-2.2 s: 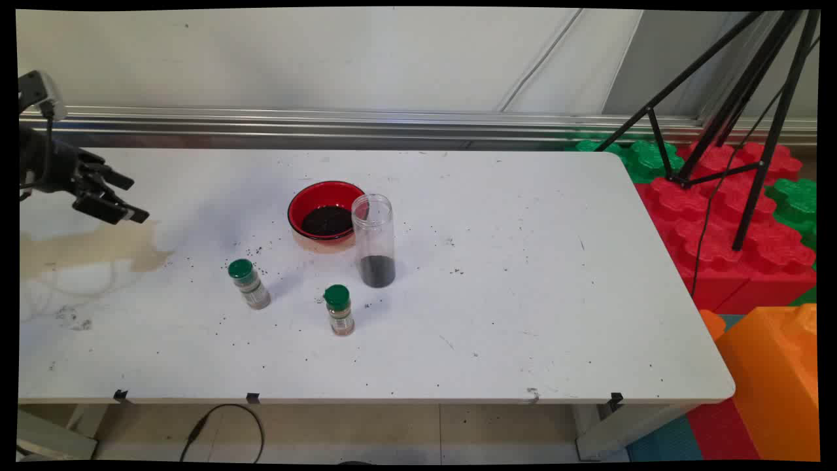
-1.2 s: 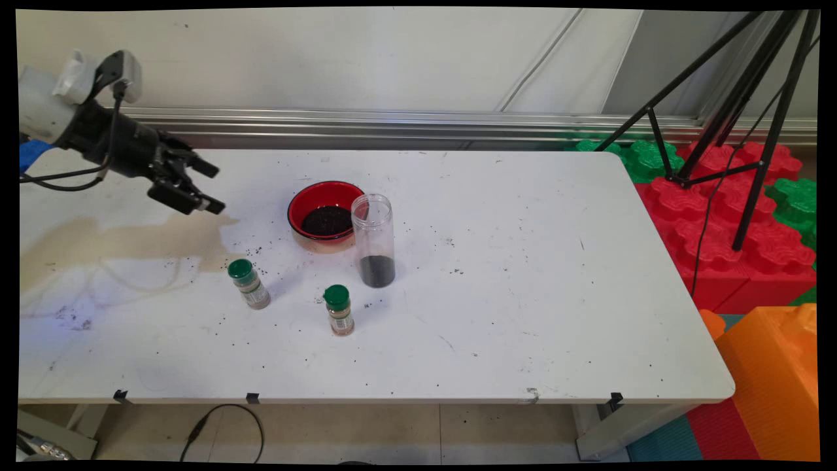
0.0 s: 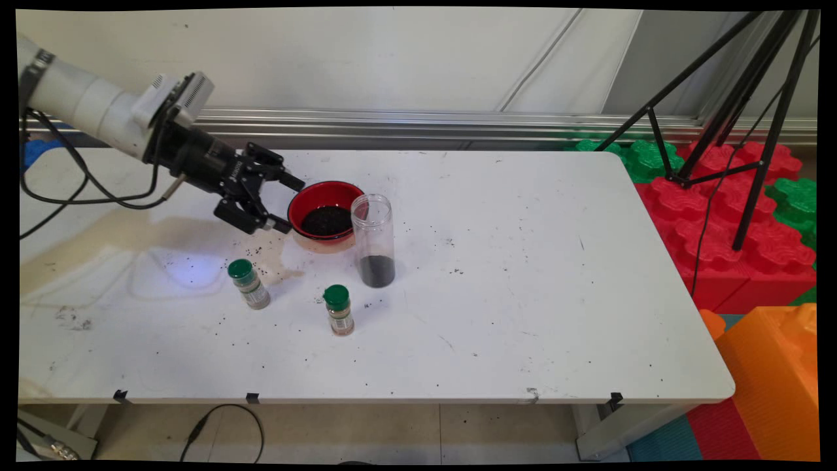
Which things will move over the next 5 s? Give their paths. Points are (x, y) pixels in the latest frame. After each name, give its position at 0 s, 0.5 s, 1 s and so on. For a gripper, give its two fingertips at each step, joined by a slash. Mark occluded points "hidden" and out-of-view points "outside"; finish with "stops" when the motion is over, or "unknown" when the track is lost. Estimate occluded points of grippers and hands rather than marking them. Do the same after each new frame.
clear plastic jar: (374, 241) (374, 241) (374, 241) (375, 241) (376, 241) (377, 241) (378, 241) (380, 236) (382, 227) (385, 202) (384, 164)
black two-finger gripper: (289, 228)/(302, 186) (310, 238)/(326, 195) (333, 244)/(349, 202) (349, 251)/(365, 209) (359, 259)/(375, 217) (369, 261)/(382, 219) (381, 259)/(389, 224) (388, 253)/(395, 225) (391, 242)/(397, 218) (395, 216)/(398, 193) (395, 176)/(396, 155)

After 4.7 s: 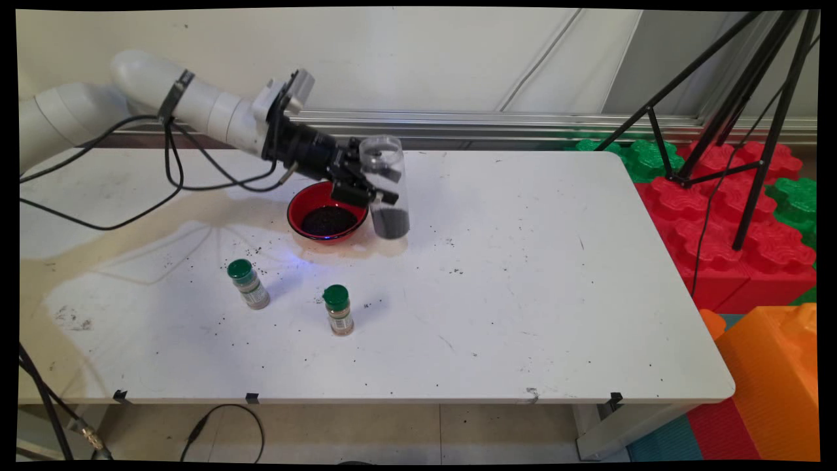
clear plastic jar: (386, 186) (382, 145) (373, 120) (361, 106) (347, 114) (339, 123) (333, 130) (329, 136) stops
black two-finger gripper: (396, 199)/(399, 177) (394, 156)/(394, 135) (386, 131)/(384, 111) (374, 118)/(372, 97) (358, 128)/(357, 105) (349, 139)/(347, 109) (344, 147)/(345, 117) (338, 155)/(343, 125) (337, 158)/(345, 130) stops

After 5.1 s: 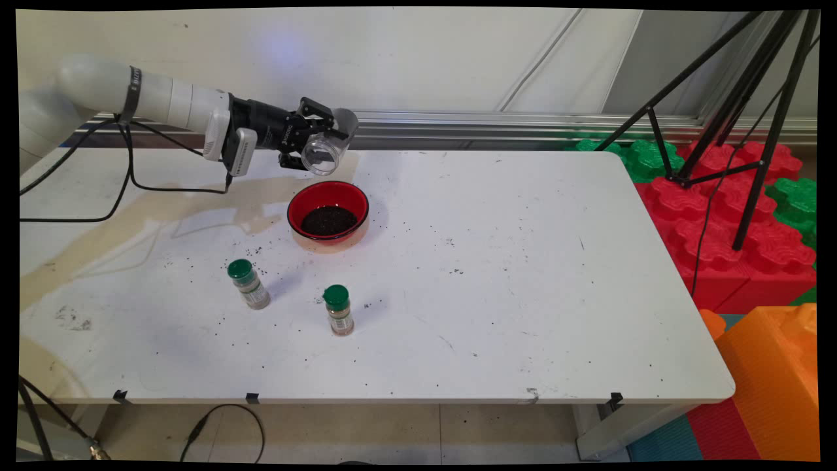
clear plastic jar: (330, 141) (332, 139) (335, 131) (338, 122) (341, 114) (341, 104) (341, 99) (341, 96) (341, 92) (340, 88) (340, 84)
black two-finger gripper: (337, 154)/(348, 136) (340, 148)/(349, 135) (343, 136)/(350, 131) (347, 124)/(352, 126) (351, 115)/(354, 120) (352, 103)/(357, 107) (352, 101)/(356, 103) (352, 99)/(356, 101) (351, 96)/(356, 98) stops

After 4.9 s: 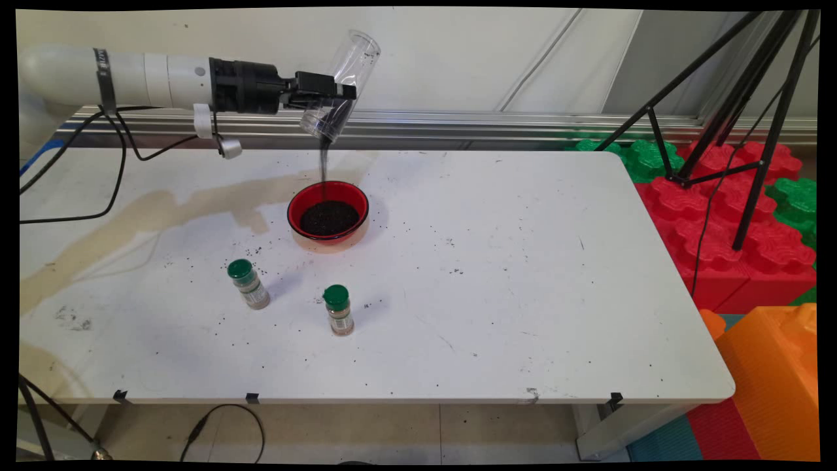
clear plastic jar: (340, 85) (340, 81) (339, 75) (338, 70) (337, 65) (336, 63) (336, 64) (334, 72) (330, 82) (325, 91) (321, 98)
black two-finger gripper: (351, 92)/(356, 93) (350, 89)/(356, 89) (348, 85)/(353, 82) (348, 81)/(353, 78) (348, 77)/(353, 73) (347, 75)/(352, 69) (345, 76)/(351, 71) (344, 80)/(349, 78) (340, 89)/(347, 83) (334, 99)/(343, 87) (330, 108)/(340, 87)

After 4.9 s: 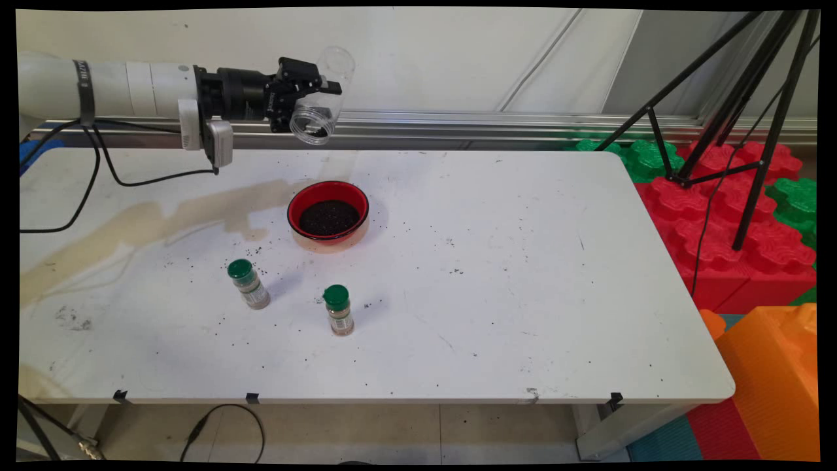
clear plastic jar: (322, 97) (318, 99) (315, 99) (314, 102) (319, 104) (330, 113) (343, 126) (357, 154) (366, 183) (371, 204) (376, 226)
black two-finger gripper: (331, 106)/(341, 88) (328, 114)/(337, 86) (330, 119)/(335, 82) (332, 123)/(329, 87) (337, 120)/(332, 91) (347, 125)/(342, 101) (361, 136)/(355, 115) (374, 164)/(369, 143) (383, 194)/(378, 172) (387, 216)/(382, 194) (391, 238)/(387, 216)

